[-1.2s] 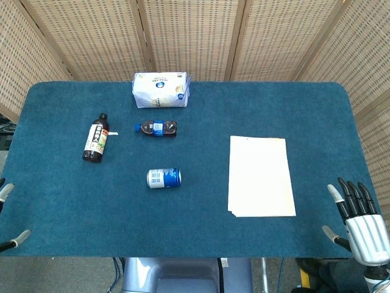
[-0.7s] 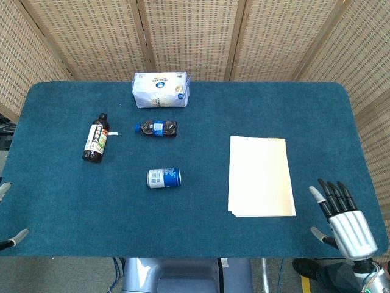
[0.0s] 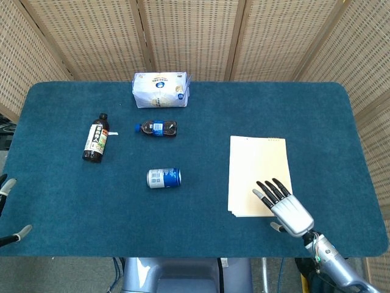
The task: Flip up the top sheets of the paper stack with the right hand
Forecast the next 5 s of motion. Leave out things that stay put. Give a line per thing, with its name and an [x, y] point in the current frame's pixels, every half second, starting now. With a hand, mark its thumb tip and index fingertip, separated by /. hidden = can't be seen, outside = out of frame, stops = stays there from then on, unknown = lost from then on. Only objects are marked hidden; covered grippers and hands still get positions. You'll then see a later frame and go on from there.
cream-covered paper stack: [260, 177] [260, 177] [260, 177] [259, 173] [257, 167] [253, 157] [252, 154] [253, 155] [254, 166] [251, 194] [249, 207]
right robot hand: [271, 223]/[253, 190] [268, 220]/[251, 193] [270, 217]/[254, 194] [270, 211]/[255, 190] [269, 203]/[255, 184] [266, 188]/[253, 170] [263, 172]/[250, 152] [263, 173]/[253, 161] [269, 186]/[260, 174] [277, 213]/[266, 199] [278, 206]/[267, 192]

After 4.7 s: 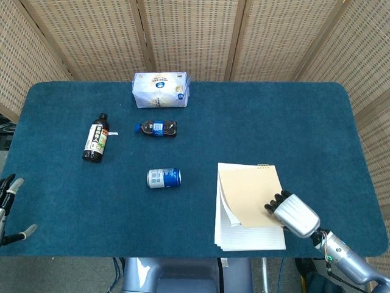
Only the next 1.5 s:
cream-covered paper stack: [249, 208] [249, 207] [250, 189] [249, 178]
left robot hand: [36, 226]/[23, 179] [36, 223]/[22, 177] [36, 217]/[22, 172] [37, 212]/[23, 168]
right robot hand: [280, 225]/[268, 212] [276, 193]/[266, 178] [269, 146]/[261, 131] [264, 123]/[254, 104]

